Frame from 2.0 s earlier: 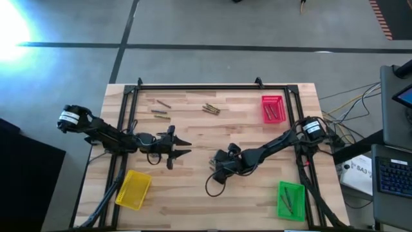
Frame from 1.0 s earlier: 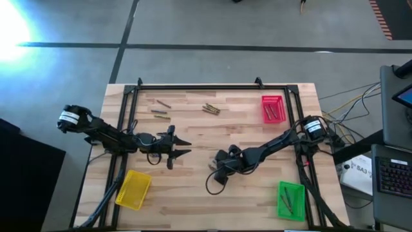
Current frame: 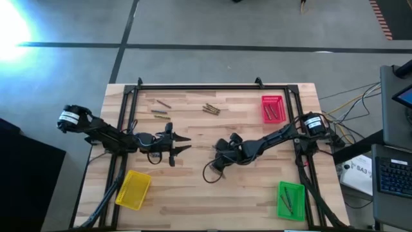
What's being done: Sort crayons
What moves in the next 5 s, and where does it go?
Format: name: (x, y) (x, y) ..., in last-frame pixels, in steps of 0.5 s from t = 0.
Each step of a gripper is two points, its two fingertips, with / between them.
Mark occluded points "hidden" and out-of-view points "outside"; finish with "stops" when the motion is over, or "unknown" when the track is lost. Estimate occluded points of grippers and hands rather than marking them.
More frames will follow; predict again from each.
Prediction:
gray crayon: (218, 150) (202, 155) (174, 168) (177, 159) (180, 150) (183, 149) (186, 148) (187, 147) hidden hidden hidden
robot's left gripper: (191, 140)/(192, 145) (188, 139)/(189, 144) (172, 128)/(174, 132) (172, 135)/(174, 139) (173, 139)/(174, 144) (177, 142)/(177, 149) (187, 145)/(187, 153) (187, 145)/(187, 151) (186, 149)/(186, 150) (167, 161)/(167, 161) (143, 188)/(143, 188)
robot's right gripper: (218, 149)/(219, 149) (200, 154)/(200, 154) (173, 167)/(173, 167) (166, 171)/(166, 171) (180, 147)/(180, 147) (187, 143)/(187, 143) (187, 144)/(187, 144) (188, 146)/(188, 146) (188, 150)/(188, 149) (203, 138)/(205, 133) (207, 137)/(210, 132)

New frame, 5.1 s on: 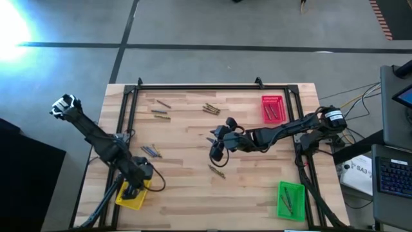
yellow crayon: (217, 171) (217, 171) (217, 171) hidden hidden hidden (219, 163) (224, 163) (198, 154) stops
reddish brown crayon: (217, 173) (217, 173) (217, 173) (217, 173) (217, 173) (219, 172) (223, 169) stops
robot's left gripper: (143, 188)/(143, 189) (144, 183)/(142, 189) (163, 155)/(163, 164) (172, 154)/(173, 162) (179, 143)/(181, 150) (174, 127)/(178, 133) (174, 127)/(178, 133) (176, 130)/(180, 136) (197, 150)/(197, 158) (201, 152)/(201, 160) (202, 154)/(202, 160)
robot's right gripper: (208, 137)/(211, 132) (209, 141)/(212, 136) (207, 161)/(210, 156) (208, 166)/(211, 161) (209, 166)/(211, 163) (214, 158)/(214, 158) (217, 157)/(217, 157) (220, 156)/(220, 156) (197, 153)/(197, 153) stops

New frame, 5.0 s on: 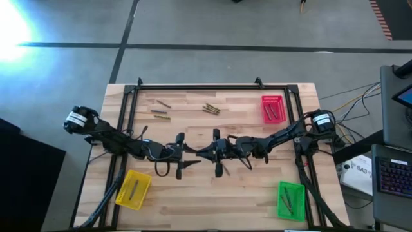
yellow crayon: (197, 155) (197, 155) (196, 155) hidden hidden hidden (136, 185) stops
robot's left gripper: (202, 154)/(202, 160) (203, 153)/(202, 158) (202, 156)/(202, 156) (157, 171)/(157, 171) (140, 179)/(140, 180) (152, 174)/(151, 180) (183, 151)/(183, 157) (186, 139)/(187, 145) (184, 140)/(185, 145) (179, 122)/(181, 125) (183, 115)/(185, 118)
robot's right gripper: (196, 152)/(196, 152) (196, 153)/(196, 153) (196, 153)/(196, 152) (218, 134)/(218, 134) (227, 149)/(229, 147) (222, 165)/(227, 160) (223, 166)/(225, 163) (227, 151)/(227, 151) (252, 115)/(252, 115) (270, 106)/(270, 106) (271, 106)/(275, 104)

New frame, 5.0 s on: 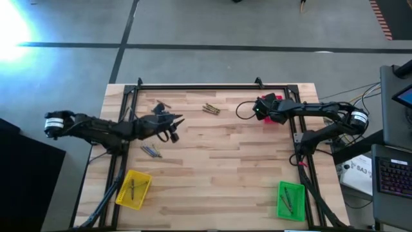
green crayon: (213, 107) (213, 107) (213, 107) (213, 107) (214, 106) hidden hidden (250, 146) (256, 164) (277, 183) (289, 193)
robot's left gripper: (183, 115)/(185, 118) (181, 113)/(183, 116) (177, 121)/(178, 124) (178, 123)/(180, 126) (178, 123)/(180, 126) (178, 123)/(180, 126) (180, 124)/(181, 126) (185, 132)/(185, 134) (185, 140)/(186, 143) stops
robot's right gripper: (271, 106)/(275, 104) (235, 99)/(239, 96) (218, 105)/(221, 102) (213, 107)/(215, 105) (217, 108)/(218, 107) (223, 108)/(223, 108) (236, 123)/(236, 122) (251, 144)/(251, 144) (257, 165)/(257, 165) (282, 188)/(283, 188) (292, 195)/(292, 194)

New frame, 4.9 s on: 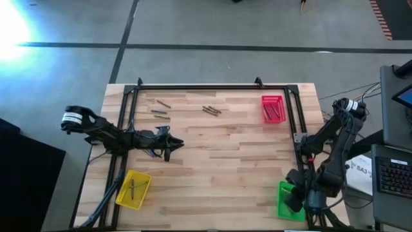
green crayon: (290, 193) (288, 195) (287, 199) (285, 205) stops
robot's left gripper: (184, 142)/(184, 144) (183, 143)/(184, 145) (183, 142)/(184, 144) (183, 141)/(183, 143) (181, 142)/(182, 144) (183, 140)/(184, 143) (182, 139)/(183, 141) (182, 138)/(183, 140) (182, 138)/(183, 141) (181, 137)/(182, 139) (180, 130)/(182, 133)
robot's right gripper: (293, 195)/(293, 195) (290, 194)/(291, 193) (294, 200)/(298, 193) (261, 159)/(264, 152) (240, 120)/(244, 115) (222, 112)/(224, 109) (215, 112)/(217, 109) (220, 111)/(223, 107) (220, 113)/(222, 109) (221, 112)/(221, 112) (224, 111)/(224, 111)

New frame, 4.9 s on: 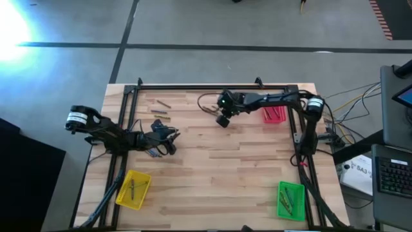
reddish brown crayon: (218, 110) (230, 107) (250, 103) (264, 106) hidden hidden (267, 113) stops
tan crayon: (210, 110) (210, 110) (210, 110) (210, 110) (210, 110) (210, 110) (210, 110) (210, 110) (208, 113) (204, 120) (200, 128)
brown crayon: (210, 112) (210, 112) (210, 112) (210, 112) (210, 112) (210, 112) (210, 112) (210, 112) (210, 117) (200, 128) (187, 133)
robot's left gripper: (179, 131)/(180, 133) (188, 130)/(190, 133) (204, 135)/(205, 138) (201, 135)/(202, 137) (199, 132)/(200, 135) (198, 130)/(200, 132) (195, 131)/(197, 134) (192, 130)/(194, 133) (192, 130)/(194, 133) (187, 128)/(188, 130) (191, 130)/(192, 137)
robot's right gripper: (224, 111)/(224, 111) (231, 113)/(231, 113) (253, 106)/(253, 106) (266, 108)/(267, 108) (261, 107)/(268, 105) (227, 110)/(232, 106) (213, 110)/(217, 107) (214, 112)/(217, 109) (216, 112)/(216, 111) (209, 124)/(209, 124) (201, 132)/(201, 132)

